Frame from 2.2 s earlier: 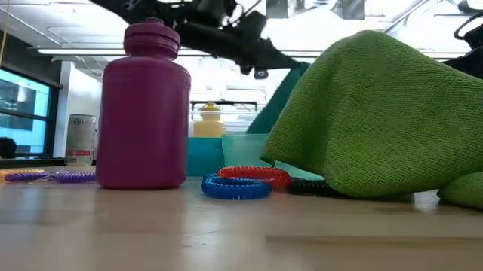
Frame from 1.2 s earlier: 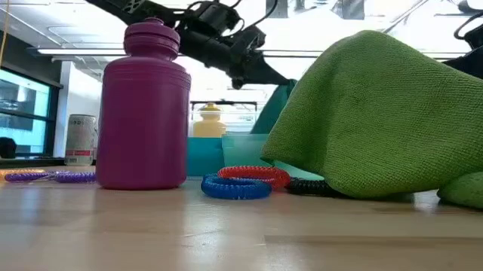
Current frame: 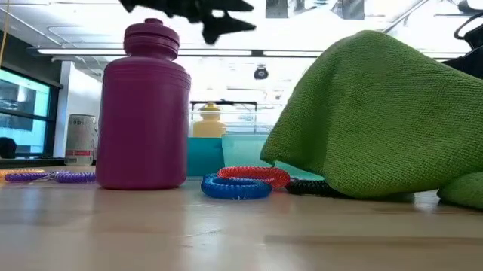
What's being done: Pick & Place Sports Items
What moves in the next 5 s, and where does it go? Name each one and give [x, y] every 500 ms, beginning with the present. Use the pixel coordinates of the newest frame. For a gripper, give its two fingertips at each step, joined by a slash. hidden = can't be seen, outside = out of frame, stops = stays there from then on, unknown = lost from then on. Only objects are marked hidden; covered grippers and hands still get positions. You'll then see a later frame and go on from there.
left gripper: [254, 8]/[256, 28] [207, 0]/[214, 5] [173, 26]/[186, 44] [142, 44]/[148, 56] [110, 63]/[111, 68] [104, 67]/[103, 71] stops
right gripper: [420, 71]/[421, 75] [420, 71]/[421, 75] [420, 71]/[421, 75] [420, 71]/[421, 75] [420, 71]/[421, 75] [420, 71]/[421, 75] [420, 71]/[421, 75] [418, 72]/[420, 77] [416, 72]/[419, 79] [411, 70]/[414, 77] [402, 63]/[405, 69]

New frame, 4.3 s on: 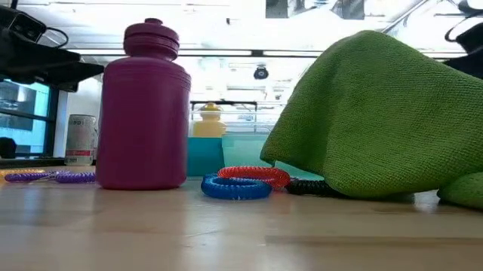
green microfiber cloth: [382, 123] [381, 123] [379, 122] [378, 121] [387, 110] [402, 82] [398, 42] [366, 9] [324, 28] [281, 47] [239, 66]
right gripper: [415, 73]/[418, 81] [406, 66]/[408, 72] [397, 59]/[399, 64] [385, 48]/[386, 52] [396, 20]/[398, 23] [392, 0]/[394, 0] outside outside outside outside [241, 5]/[243, 8]

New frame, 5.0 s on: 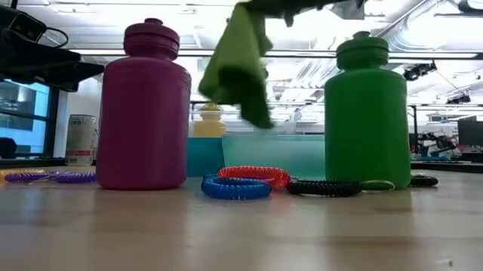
green microfiber cloth: [239, 66] [259, 87] [279, 109] [294, 127] [291, 134] [290, 134] [287, 134] [280, 140] [272, 143] stops
right gripper: [241, 5]/[243, 8] [260, 35]/[262, 38] [279, 66]/[282, 69] [293, 94]/[296, 96] [288, 107]/[291, 110] [286, 108]/[290, 111] [286, 93]/[290, 100] [308, 59]/[306, 74] [340, 83]/[346, 96] [360, 114]/[374, 121] [369, 133]/[385, 140]

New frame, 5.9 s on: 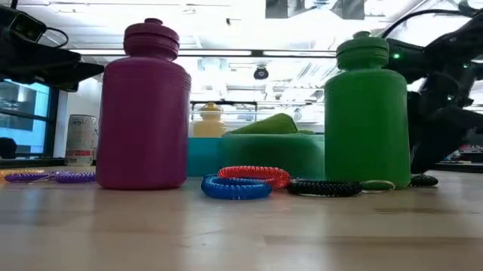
lime green coil wristband: hidden hidden hidden hidden hidden [252, 34] [212, 84] [201, 108] hidden hidden hidden
right gripper: [385, 169]/[405, 173] [381, 147]/[395, 151] [376, 125]/[384, 129] [362, 100]/[364, 103] [307, 64]/[310, 68] [253, 28]/[255, 32] [212, 77]/[214, 81] [200, 100]/[202, 103] [193, 103]/[202, 106] [220, 99]/[229, 103] [255, 94]/[263, 99]

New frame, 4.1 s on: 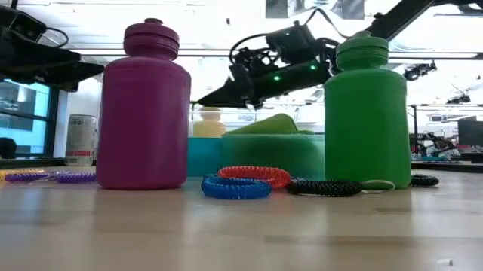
right gripper: [192, 103]/[202, 106] [227, 98]/[236, 102] [262, 93]/[270, 98] [308, 93]/[316, 99] [356, 111]/[367, 117] [375, 132]/[388, 138] [379, 148]/[393, 152] [380, 161]/[395, 164] [383, 169]/[395, 172] [387, 170]/[391, 172] [382, 152]/[385, 154]

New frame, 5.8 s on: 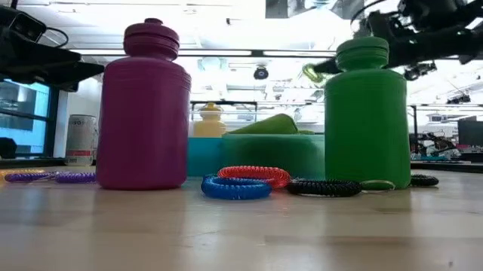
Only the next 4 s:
lime green coil wristband: [313, 74] [272, 57] [217, 75] [204, 91] [205, 103] [206, 109] hidden hidden hidden
right gripper: [312, 68]/[314, 71] [274, 49]/[275, 53] [216, 67]/[217, 71] [201, 84]/[202, 87] [201, 94]/[202, 97] [199, 96]/[204, 101] [193, 86]/[202, 95] [192, 76]/[202, 85] [208, 76]/[217, 84]

